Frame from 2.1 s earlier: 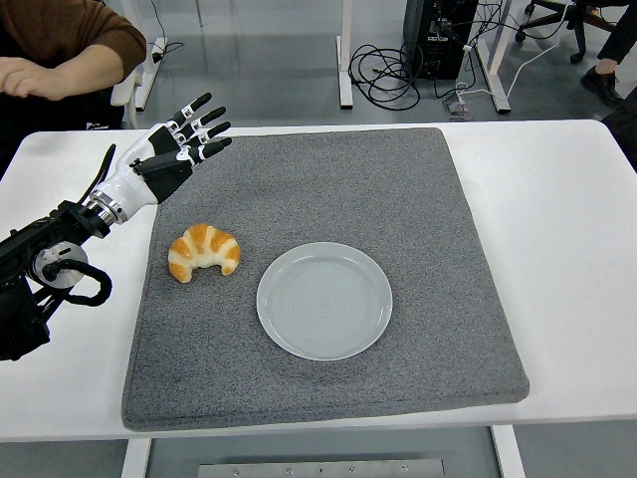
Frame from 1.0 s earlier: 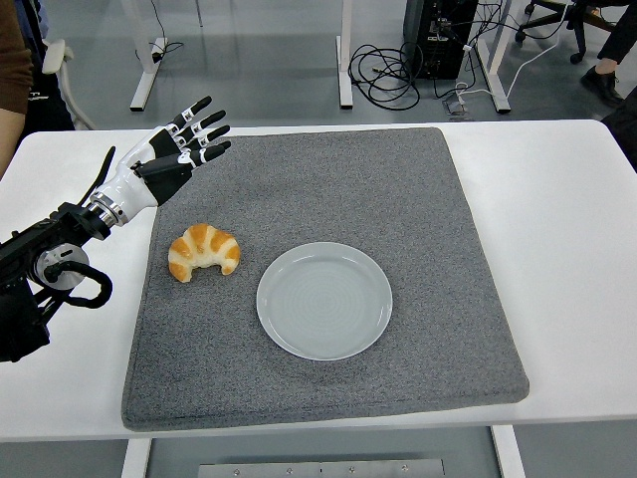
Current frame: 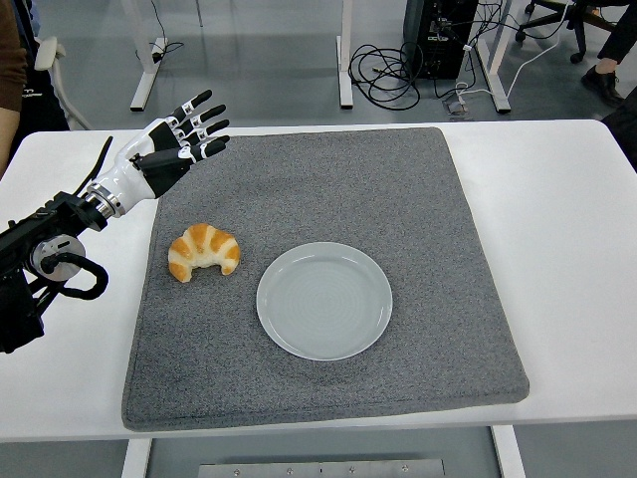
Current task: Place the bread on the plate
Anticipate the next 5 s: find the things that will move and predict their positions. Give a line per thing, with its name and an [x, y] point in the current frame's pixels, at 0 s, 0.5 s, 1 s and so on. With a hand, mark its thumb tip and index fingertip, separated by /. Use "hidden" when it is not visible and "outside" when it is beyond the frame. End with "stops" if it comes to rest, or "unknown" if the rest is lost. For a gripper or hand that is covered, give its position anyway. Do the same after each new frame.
croissant: [204, 251] [204, 251] [204, 251] [204, 251] [204, 251] [204, 251] [205, 251] [205, 253] [204, 246] [203, 238] [201, 235]
white and black robot hand: [229, 138]/[211, 93] [231, 163]/[226, 96] [229, 193]/[246, 115] [197, 235]/[234, 153] [202, 257]/[234, 173] [197, 273]/[229, 189] [206, 270]/[233, 187] [212, 277]/[235, 197] [214, 267]/[235, 212] [215, 254]/[233, 222] [213, 252]/[231, 220]

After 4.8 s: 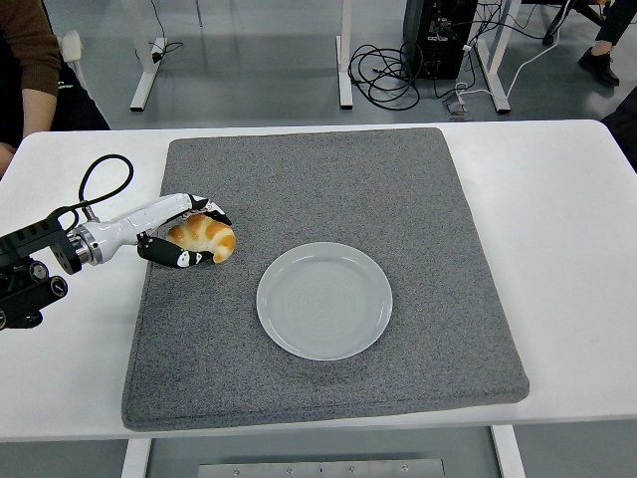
croissant: [201, 239] [200, 230] [174, 178] [218, 108] [281, 133] [319, 192] [315, 253] [316, 274] [321, 285] stops
white and black robot hand: [213, 255]/[232, 223] [212, 247]/[230, 215] [186, 197]/[204, 165] [229, 130]/[254, 96] [290, 155]/[321, 124] [325, 214]/[361, 186] [322, 272]/[357, 248] [324, 291]/[356, 267] [329, 303]/[360, 280] [331, 307]/[361, 284] [332, 304]/[362, 279]

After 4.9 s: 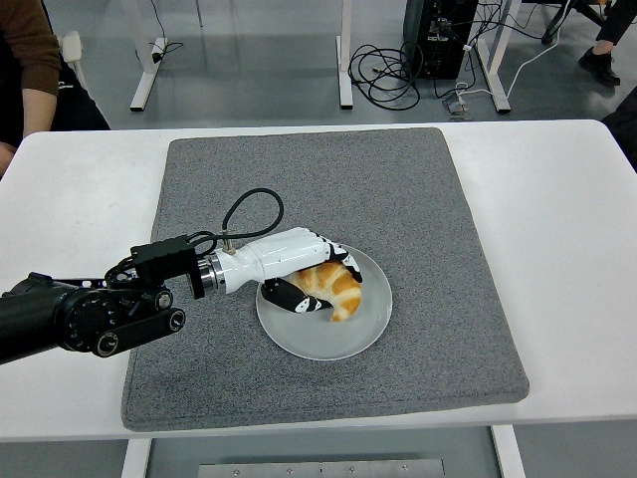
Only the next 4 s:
white and black robot hand: [332, 305]/[361, 281] [330, 303]/[363, 270] [327, 302]/[364, 254] [324, 294]/[363, 208] [326, 227]/[344, 130] [297, 146]/[288, 53] [261, 106]/[244, 30] [241, 113]/[224, 53] [231, 130]/[215, 82]

